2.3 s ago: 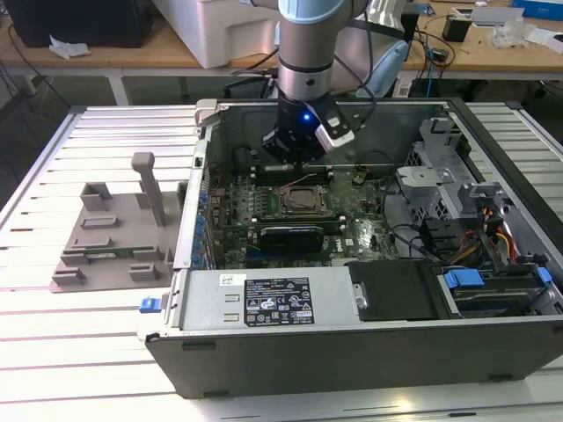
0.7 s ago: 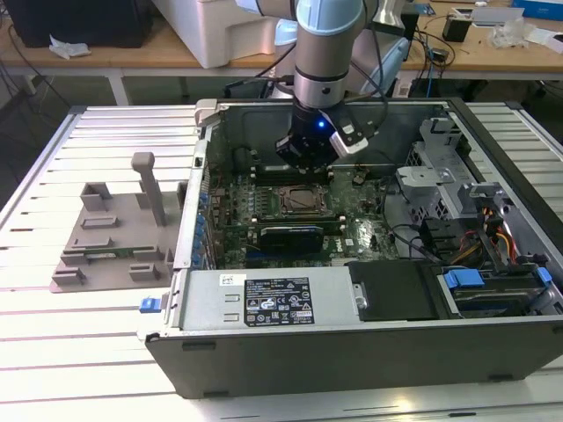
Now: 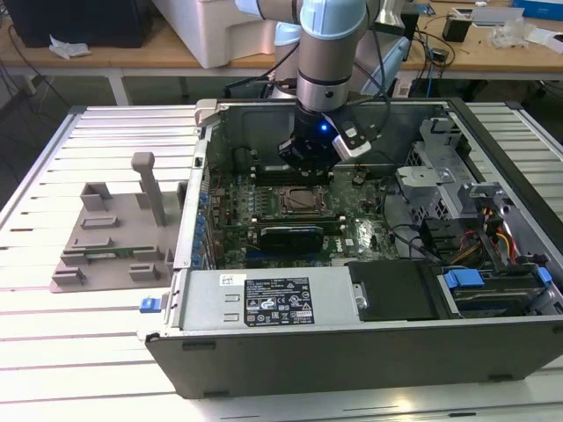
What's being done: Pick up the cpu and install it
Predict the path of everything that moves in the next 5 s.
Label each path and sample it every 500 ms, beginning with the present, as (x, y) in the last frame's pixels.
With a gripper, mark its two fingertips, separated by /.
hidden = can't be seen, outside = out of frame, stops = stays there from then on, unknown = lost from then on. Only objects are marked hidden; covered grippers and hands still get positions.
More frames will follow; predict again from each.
gripper: (310, 183)/(309, 183) (310, 179)/(310, 179) (311, 183)/(311, 183) (312, 190)/(312, 190) (313, 188)/(312, 188) (314, 176)/(314, 176) (314, 175)/(314, 175) (315, 178)/(314, 178) (317, 191)/(316, 191) (316, 192)/(316, 192) (308, 200)/(308, 200)

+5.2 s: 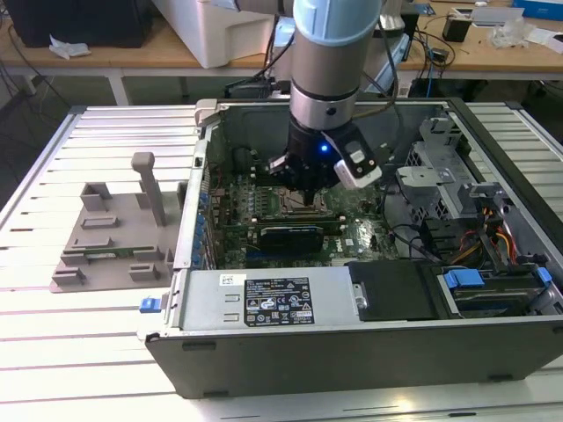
gripper: (304, 203)/(304, 203) (293, 209)/(293, 209) (284, 214)/(284, 214) (280, 214)/(280, 214) (278, 212)/(277, 212) (277, 212)/(277, 212) (278, 206)/(278, 206) (285, 207)/(284, 207) (294, 206)/(293, 206) (299, 202)/(299, 202) (301, 191)/(301, 191)

